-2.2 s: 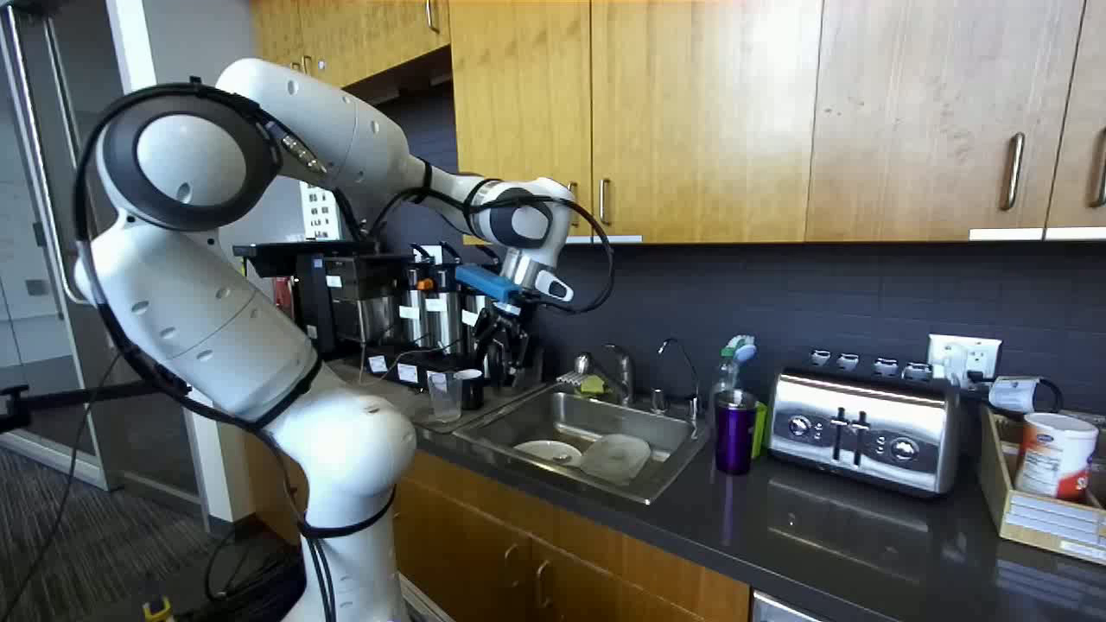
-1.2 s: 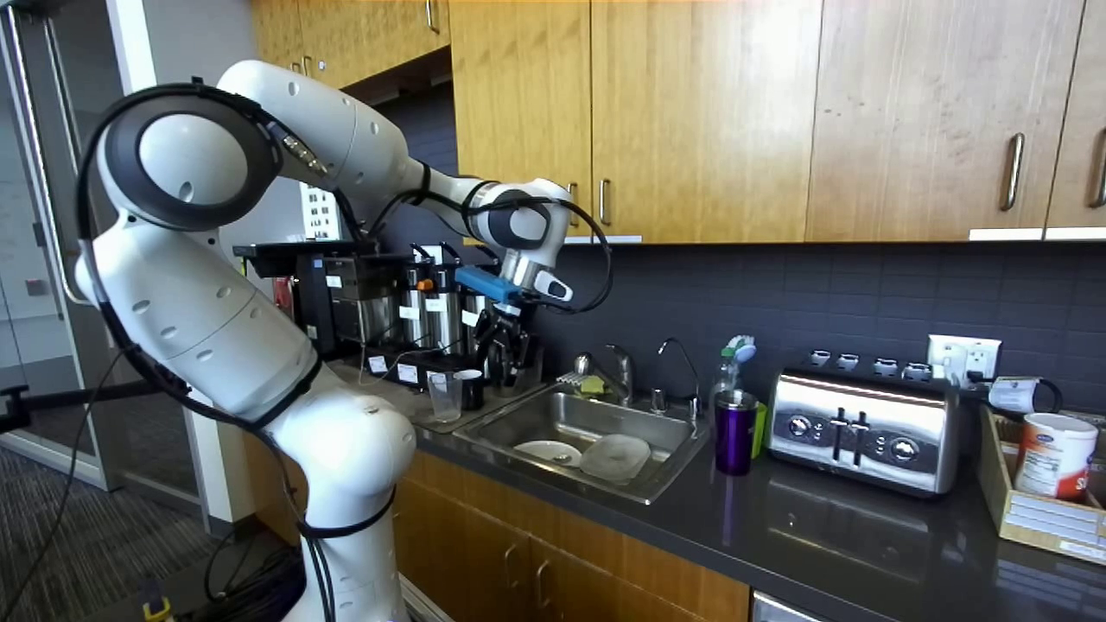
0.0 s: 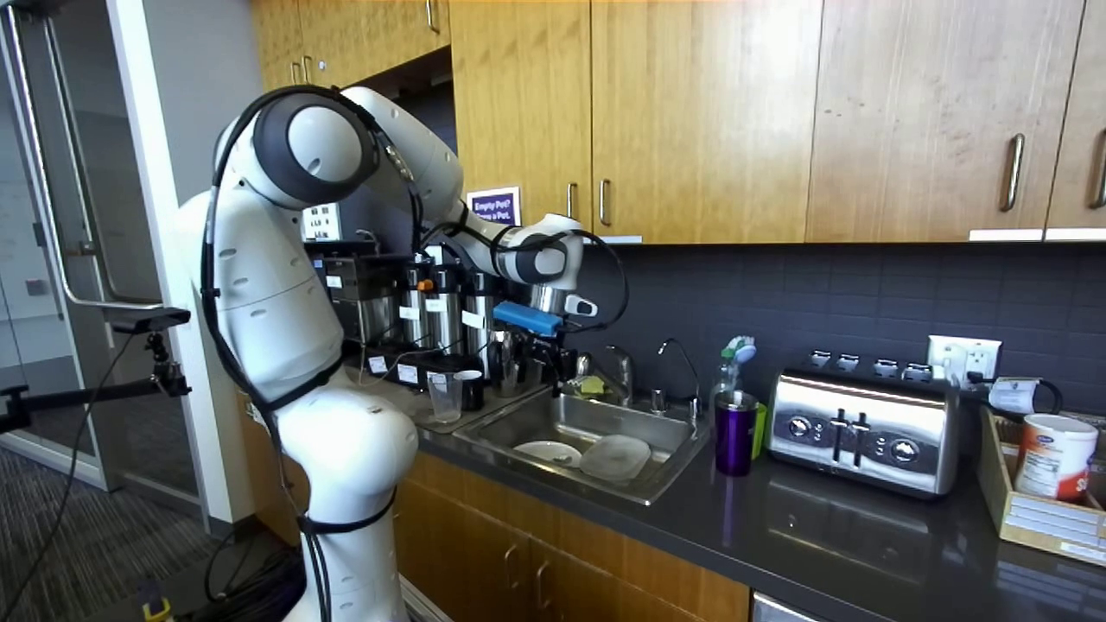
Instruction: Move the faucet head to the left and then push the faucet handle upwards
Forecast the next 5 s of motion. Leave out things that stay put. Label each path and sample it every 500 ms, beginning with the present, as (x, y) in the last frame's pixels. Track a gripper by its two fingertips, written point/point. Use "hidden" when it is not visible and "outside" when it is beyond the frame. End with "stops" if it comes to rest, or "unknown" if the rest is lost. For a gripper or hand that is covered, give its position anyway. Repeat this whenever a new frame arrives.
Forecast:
gripper: (555, 398)/(522, 384) (580, 385)/(546, 375) (602, 375)/(569, 367) (617, 381)/(585, 372) (626, 382)/(594, 375) (636, 383)/(604, 376) (641, 382)/(610, 375) (634, 378)/(603, 371) (624, 375)/(593, 369) (612, 373)/(582, 367) (600, 373)/(571, 366)

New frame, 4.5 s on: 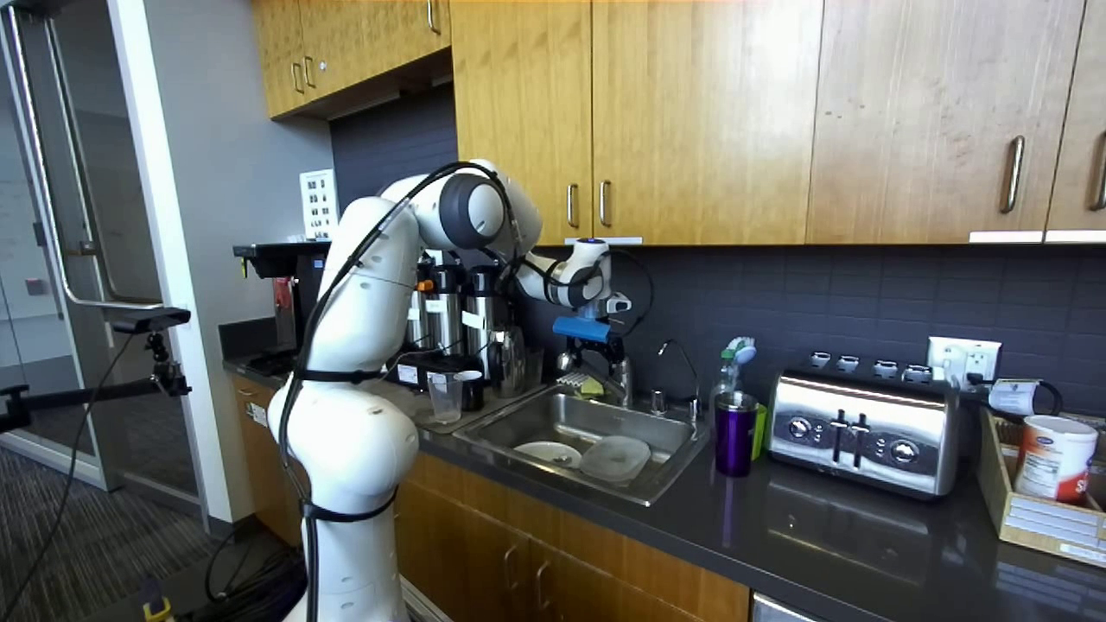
gripper: (611, 373)/(581, 367) (599, 373)/(570, 366) (595, 369)/(566, 363) (598, 366)/(569, 360) (596, 369)/(569, 361) (594, 371)/(567, 362) (594, 369)/(567, 359) (595, 371)/(569, 360) (595, 373)/(570, 362) (593, 383)/(567, 371) (585, 392)/(559, 380)

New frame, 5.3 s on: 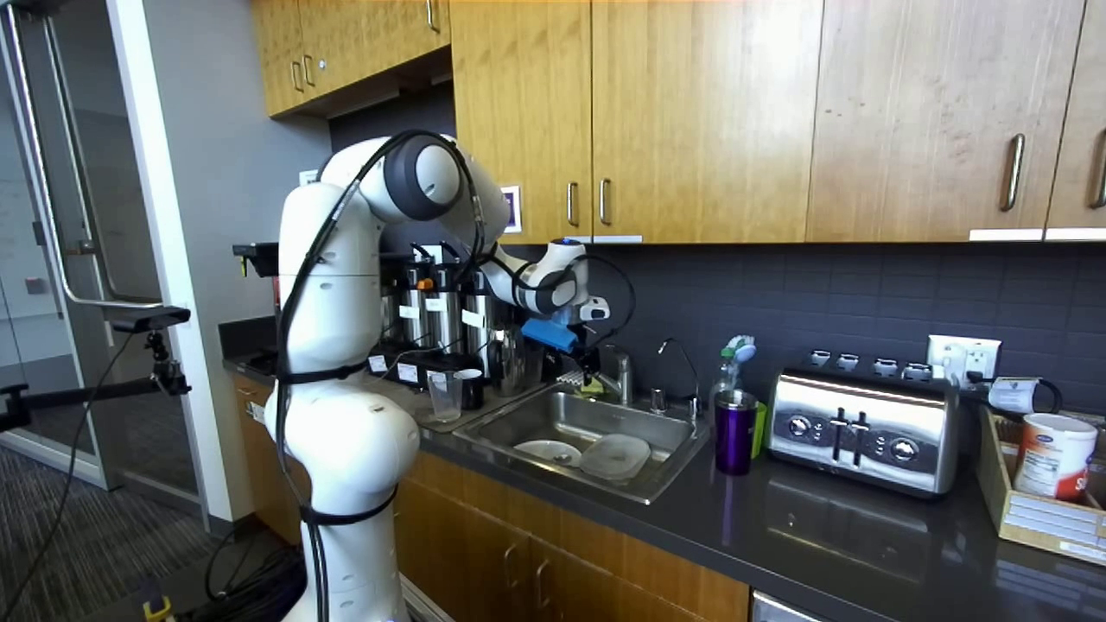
gripper: (587, 386)/(560, 374) (593, 372)/(566, 360) (598, 367)/(577, 358) (602, 365)/(597, 362) (612, 360)/(612, 360) (616, 357)/(615, 357) (618, 353)/(618, 353) (617, 351)/(617, 351) (614, 348)/(614, 348) stops

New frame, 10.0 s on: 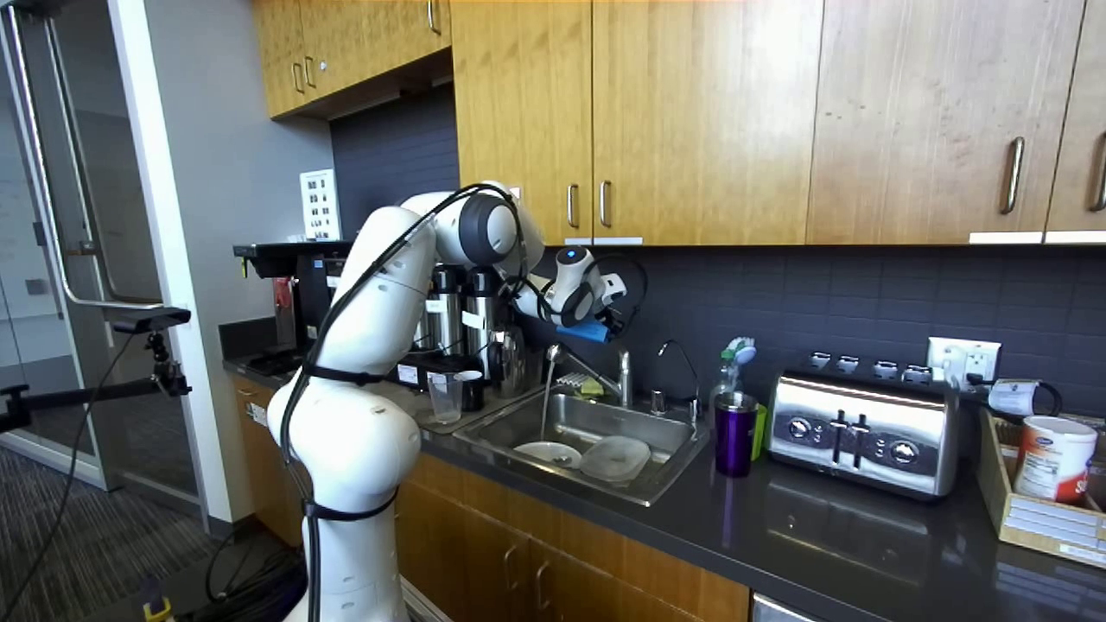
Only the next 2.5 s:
gripper: (609, 338)/(609, 338) (610, 337)/(609, 337) (609, 314)/(609, 314) (611, 331)/(611, 331) (594, 363)/(594, 363) (543, 384)/(543, 384)

